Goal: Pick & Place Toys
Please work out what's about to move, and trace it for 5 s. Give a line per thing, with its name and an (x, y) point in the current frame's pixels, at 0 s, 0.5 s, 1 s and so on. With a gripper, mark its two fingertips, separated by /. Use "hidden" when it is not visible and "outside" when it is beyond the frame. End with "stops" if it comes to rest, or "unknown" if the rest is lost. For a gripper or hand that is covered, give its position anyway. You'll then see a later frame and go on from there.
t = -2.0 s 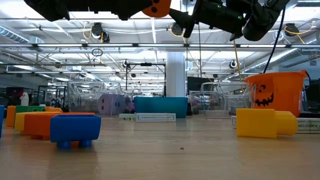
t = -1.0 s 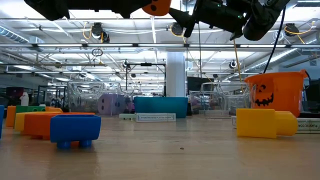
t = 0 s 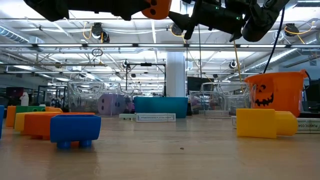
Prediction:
large orange die: (156, 6) (155, 7) (155, 3) (154, 1) (145, 9) (128, 22) (113, 42) (110, 70) (104, 89) (101, 97) (98, 100)
robot's left gripper: (148, 6)/(151, 8) (147, 6)/(149, 8) (145, 0)/(147, 2) (141, 1)/(142, 1) (136, 7)/(136, 7) (118, 21)/(119, 22) (102, 42)/(102, 42) (100, 64)/(100, 65) (96, 79)/(96, 79) (94, 86)/(94, 86) (95, 82)/(92, 85)
robot's right gripper: outside/(163, 8) outside/(164, 9) outside/(166, 4) outside/(167, 3) outside/(167, 8) outside/(166, 11) outside/(164, 16) (164, 1)/(163, 22) (163, 5)/(163, 25) stops

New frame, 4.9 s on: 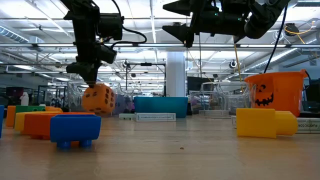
robot's left gripper: (95, 86)/(93, 88) (105, 52)/(103, 52) (93, 10)/(88, 3) outside (78, 13)/(66, 4) (88, 4)/outside (87, 28)/(75, 17) outside outside outside (10, 112)/(12, 107)
robot's right gripper: (163, 6)/(163, 25) (163, 9)/(163, 29) (162, 8)/(161, 27) (162, 3)/(160, 21) (169, 5)/(159, 24) (177, 26)/(166, 44) (177, 8)/(164, 31) (174, 10)/(164, 33) (173, 12)/(164, 34) (174, 13)/(164, 33) (170, 34)/(164, 47)

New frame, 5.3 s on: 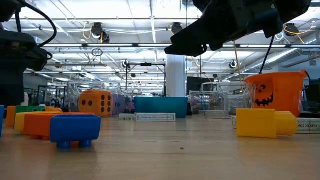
long orange block: (34, 116) (34, 116) (34, 116) (37, 116) (44, 116) stops
green block: (30, 117) (30, 117) (30, 117) (30, 117) (37, 117) (42, 117) stops
wide yellow block: (37, 123) (37, 123) (37, 123) (37, 123) (29, 124) (22, 125) stops
robot's left gripper: (18, 109)/(22, 103) (23, 105)/(27, 98) (21, 114)/(28, 105) (24, 118)/(33, 104) (31, 116)/(35, 109) (44, 108)/(44, 107) (43, 92)/(43, 87) (60, 54)/(58, 48) (40, 79)/(37, 77) (55, 82)/(49, 83) (63, 86)/(52, 85)

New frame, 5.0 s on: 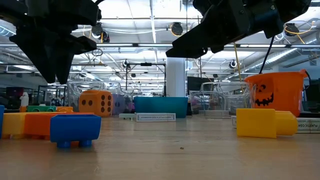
green block: (41, 117) (39, 117) (38, 117) (37, 117) (38, 117) (38, 117) (38, 117) (38, 117) (11, 117) (5, 116) (5, 116)
wide yellow block: (21, 125) (21, 125) (21, 125) (21, 125) (21, 125) (21, 125) (21, 125) (21, 125) (13, 127) stops
robot's left gripper: (63, 86)/(52, 85) (80, 91)/(49, 90) (78, 105)/(38, 108) (75, 101)/(41, 105) (77, 101)/(39, 105) (83, 99)/(52, 106) (83, 97)/(48, 105) (83, 104)/(48, 114) (83, 99)/(44, 106) (92, 99)/(59, 106) (88, 114)/(53, 124)
robot's right gripper: (170, 44)/(165, 54) (171, 48)/(166, 57) (171, 49)/(166, 58) (171, 49)/(166, 58) (172, 50)/(167, 58) stops

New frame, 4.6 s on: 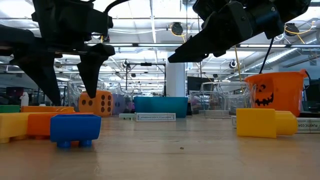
long orange block: (47, 116) (47, 116) (51, 116) (55, 115) (68, 103) (95, 72) (122, 41) (147, 34) (160, 51) (163, 49) (166, 47)
robot's left gripper: (92, 99)/(59, 107) (87, 117)/(52, 127) (83, 120)/(57, 127) (80, 121)/(67, 125) (90, 106)/(81, 109) (103, 53)/(99, 53) (128, 28)/(128, 27) (158, 23)/(158, 23) (170, 43)/(171, 45) (174, 36)/(175, 38) (176, 32)/(178, 34)
robot's right gripper: (173, 52)/(167, 60) (173, 52)/(167, 60) (173, 52)/(167, 60) (173, 52)/(167, 60) (173, 52)/(167, 60) (173, 52)/(167, 60) (163, 45)/(164, 57) (152, 43)/(158, 62) (155, 49)/(163, 66) (154, 43)/(162, 60) (156, 43)/(161, 57)

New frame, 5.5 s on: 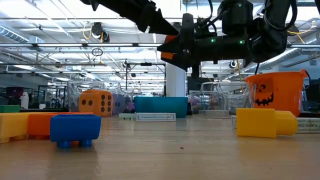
robot's left gripper: (177, 32)/(178, 33) (177, 32)/(178, 33) (170, 21)/(172, 24) (140, 11)/(140, 11) (122, 42)/(117, 38) (125, 58)/(121, 52) (125, 54)/(121, 47) (125, 54)/(121, 47) (125, 54)/(121, 46) (125, 54)/(121, 46) (126, 52)/(122, 43)
robot's right gripper: (157, 48)/(160, 56) (158, 50)/(160, 54) (158, 46)/(160, 50) (164, 54)/(165, 56) (166, 65)/(166, 65) (165, 63)/(165, 64) (156, 51)/(158, 52) (152, 38)/(154, 40) (152, 38)/(153, 39) (147, 21)/(147, 23) (154, 37)/(154, 39)

